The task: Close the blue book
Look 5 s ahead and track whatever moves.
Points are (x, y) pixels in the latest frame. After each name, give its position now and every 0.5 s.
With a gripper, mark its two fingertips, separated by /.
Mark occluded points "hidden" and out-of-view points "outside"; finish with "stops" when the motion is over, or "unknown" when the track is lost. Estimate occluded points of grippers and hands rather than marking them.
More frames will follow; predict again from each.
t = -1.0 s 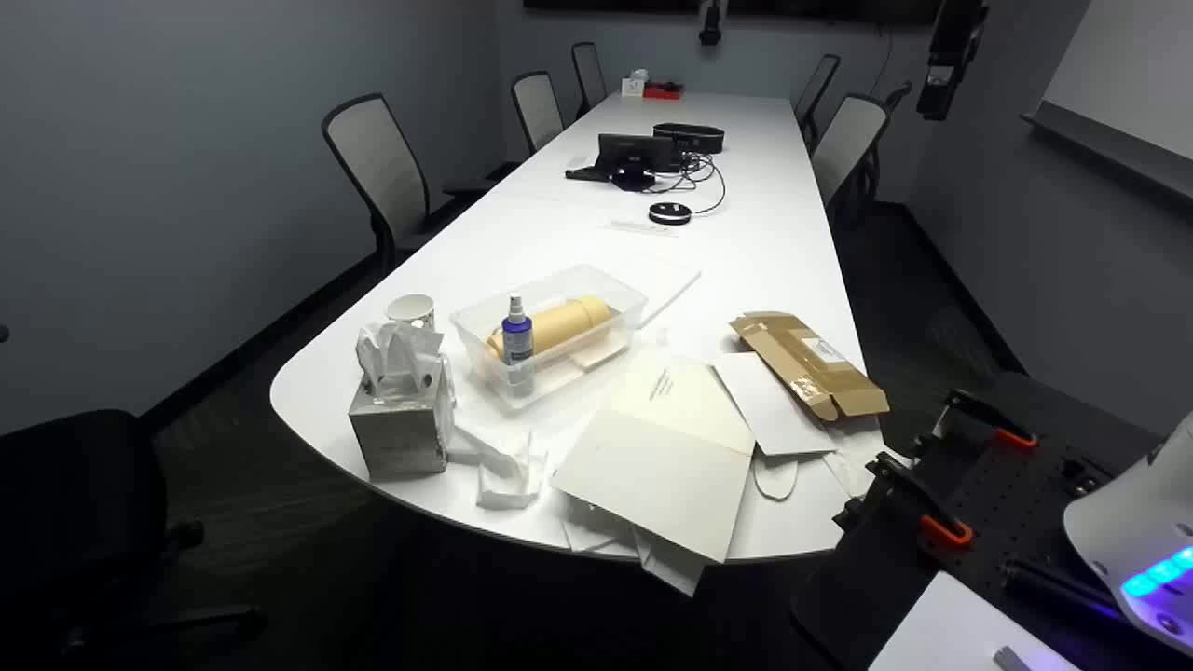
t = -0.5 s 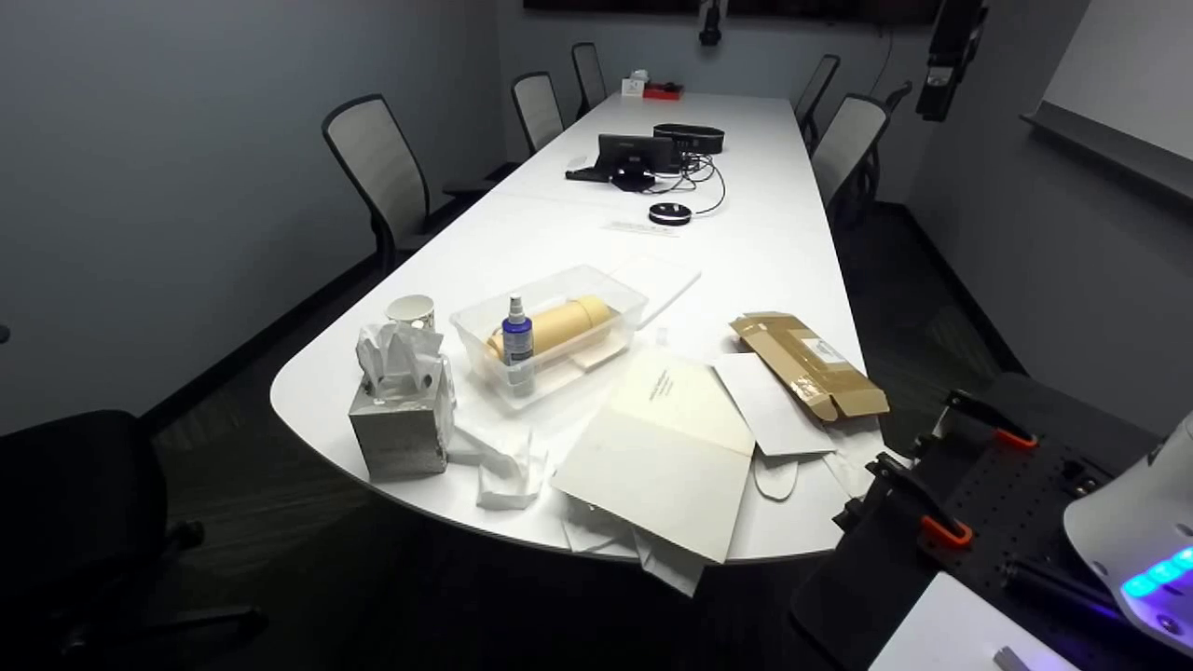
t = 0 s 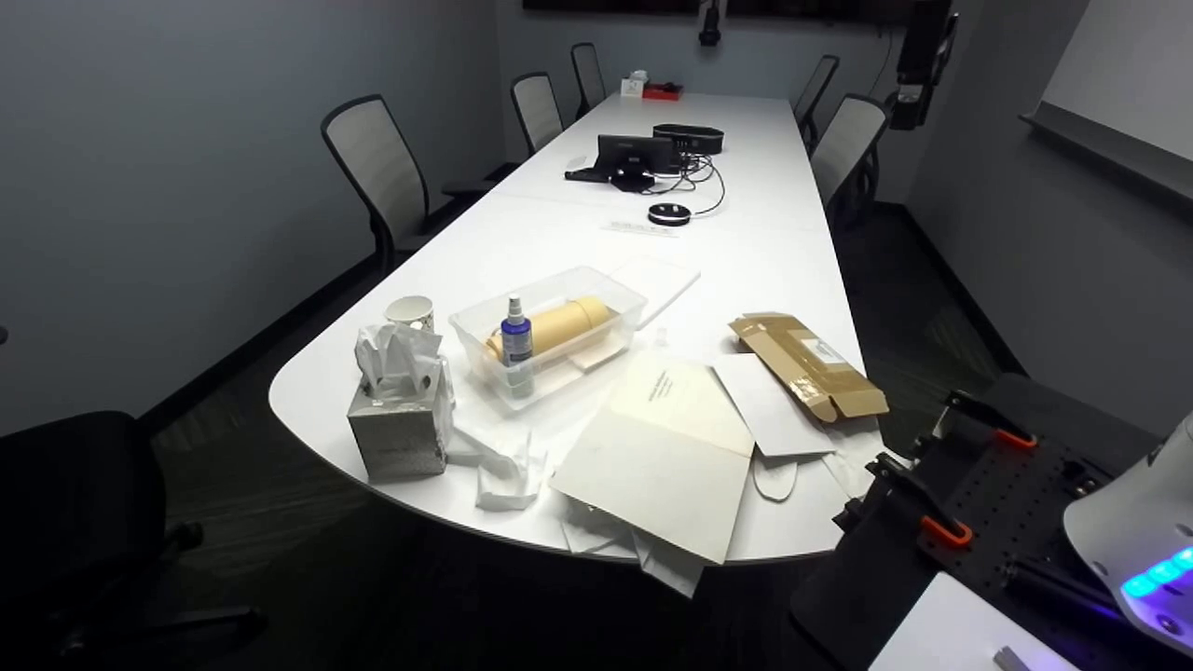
gripper: (909, 123)/(900, 127) (798, 161)/(785, 199) (720, 270)/(704, 323) (656, 346)/(657, 408) (629, 376)/(632, 441) (636, 395)/(638, 462) (646, 461)/(645, 535) (654, 478)/(649, 551) (652, 464)/(645, 531) (655, 452)/(648, 518) (655, 431)/(644, 496)

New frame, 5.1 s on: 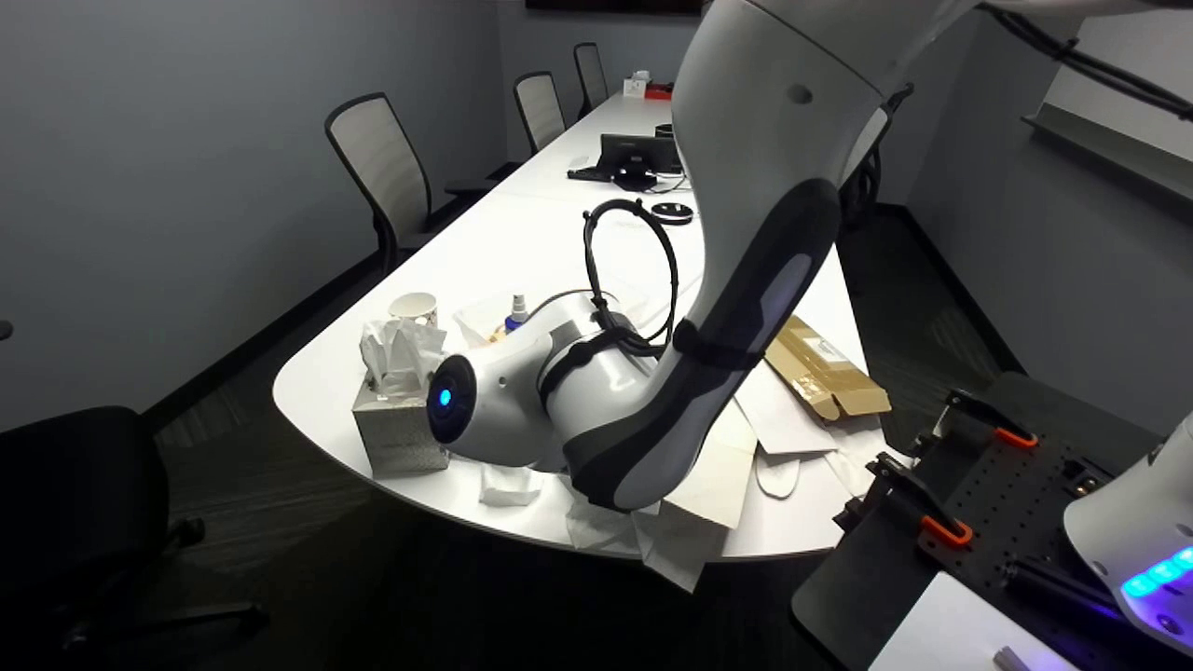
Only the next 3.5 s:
blue book: (662, 436) (665, 420) (675, 409) (688, 406) stops
gripper: (654, 425)/(642, 490) (666, 396)/(654, 461) (691, 367)/(680, 429) (716, 324)/(706, 383) (745, 309)/(737, 366) (758, 318)/(749, 375) (736, 307)/(721, 365) (722, 287)/(701, 340)

